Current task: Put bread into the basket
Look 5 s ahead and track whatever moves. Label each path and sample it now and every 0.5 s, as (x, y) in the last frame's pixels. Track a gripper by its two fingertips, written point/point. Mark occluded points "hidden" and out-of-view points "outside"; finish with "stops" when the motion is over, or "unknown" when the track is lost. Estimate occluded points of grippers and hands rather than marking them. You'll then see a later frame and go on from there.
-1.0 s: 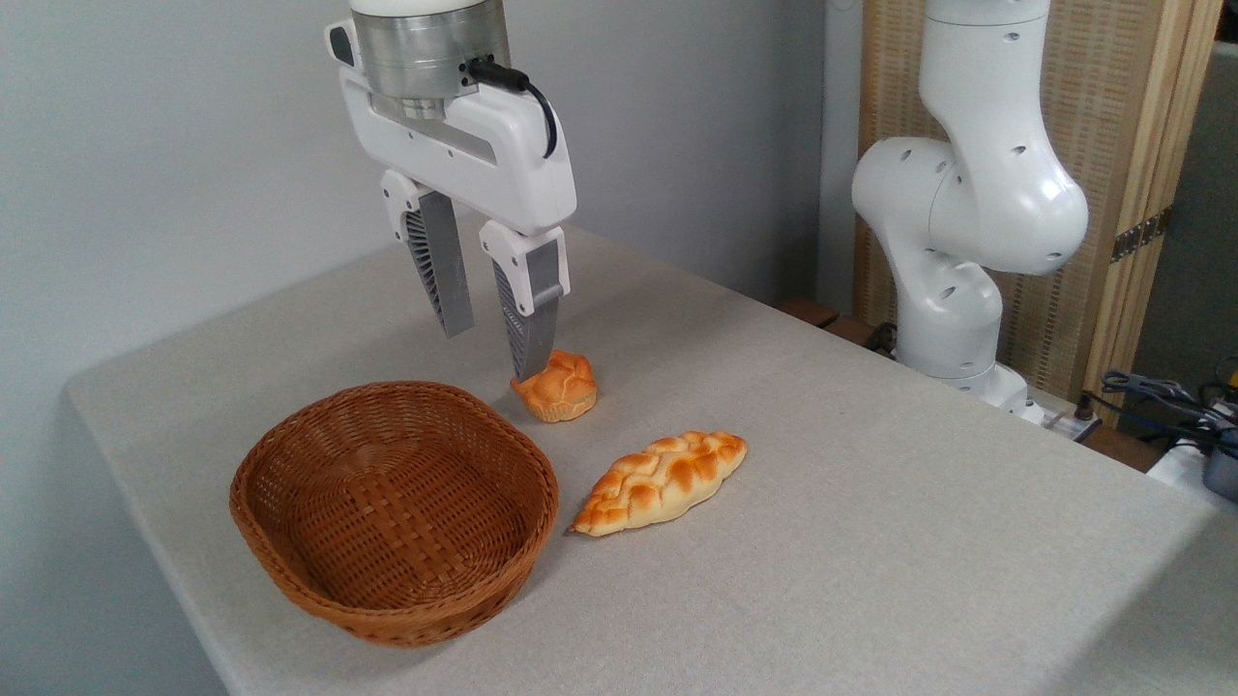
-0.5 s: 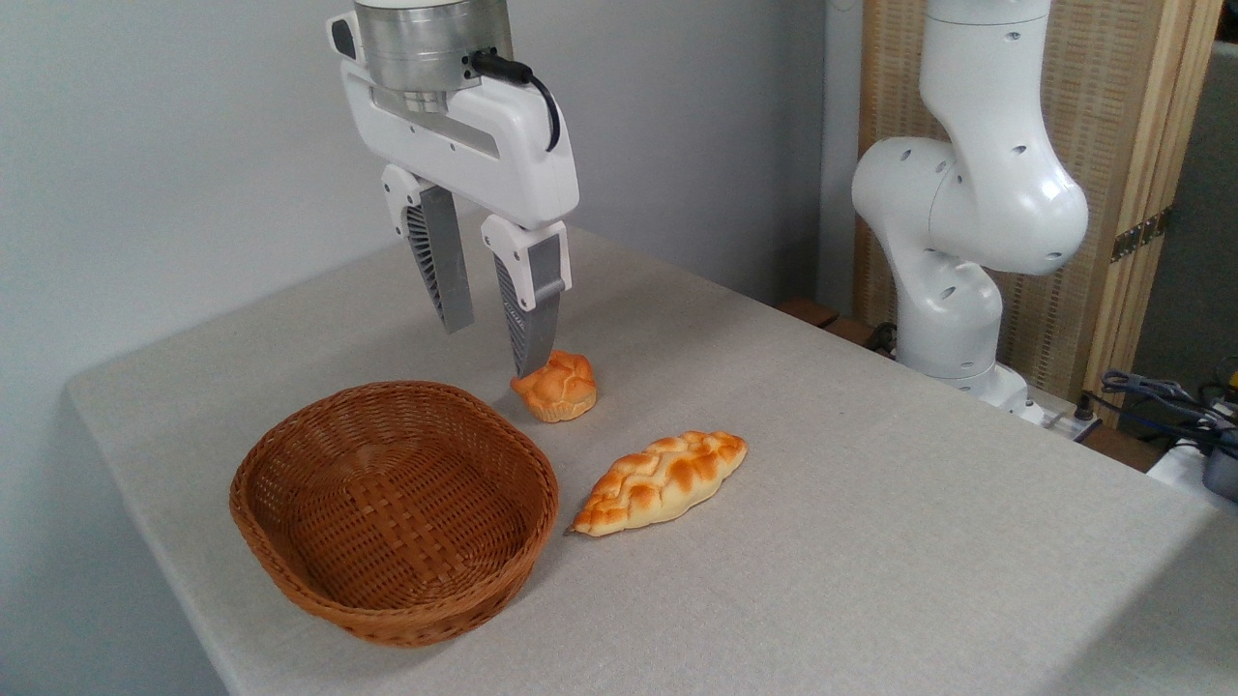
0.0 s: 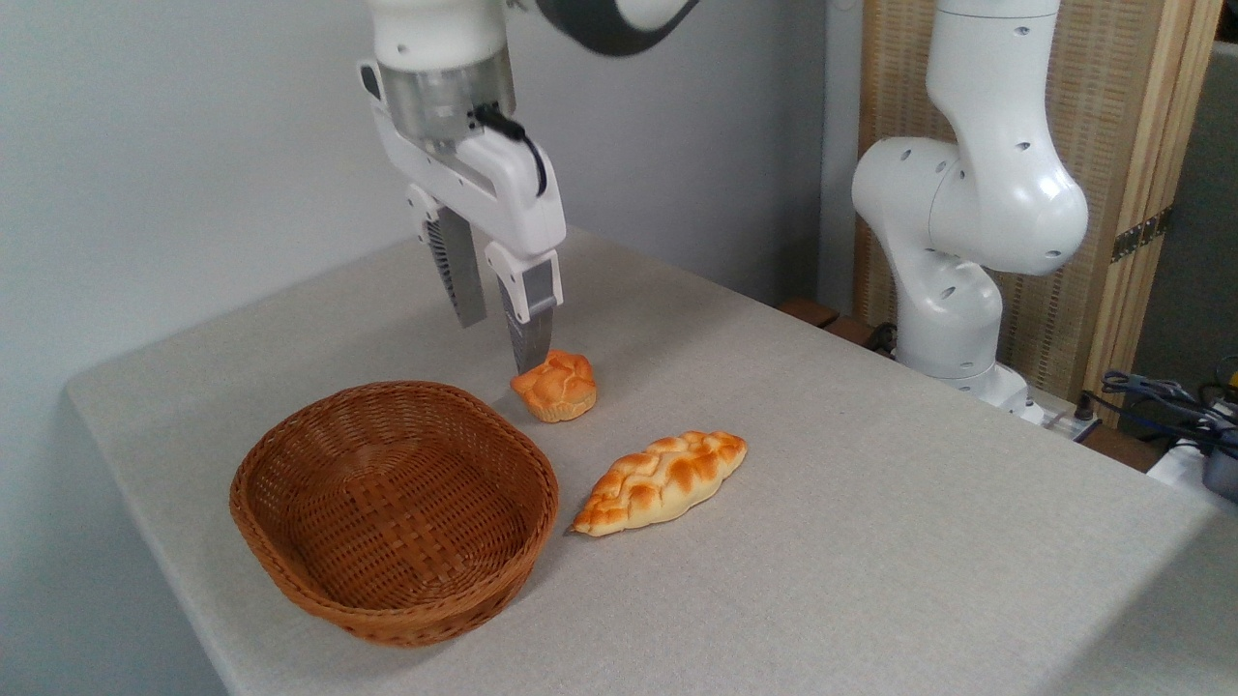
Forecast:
round bread roll: (555, 387) (555, 387) (555, 388) (557, 389) (550, 358) (440, 377) (375, 433) (363, 438) (368, 450) (373, 460) (373, 460)
robot gripper: (474, 323)/(532, 367) (522, 344)/(563, 391) (538, 370)/(563, 402) (547, 385)/(563, 406) (539, 352)/(552, 369) (433, 366)/(442, 383) (371, 426)/(375, 447) (357, 423)/(364, 454) (339, 393)/(364, 440) (377, 353)/(424, 407) (455, 342)/(521, 388)

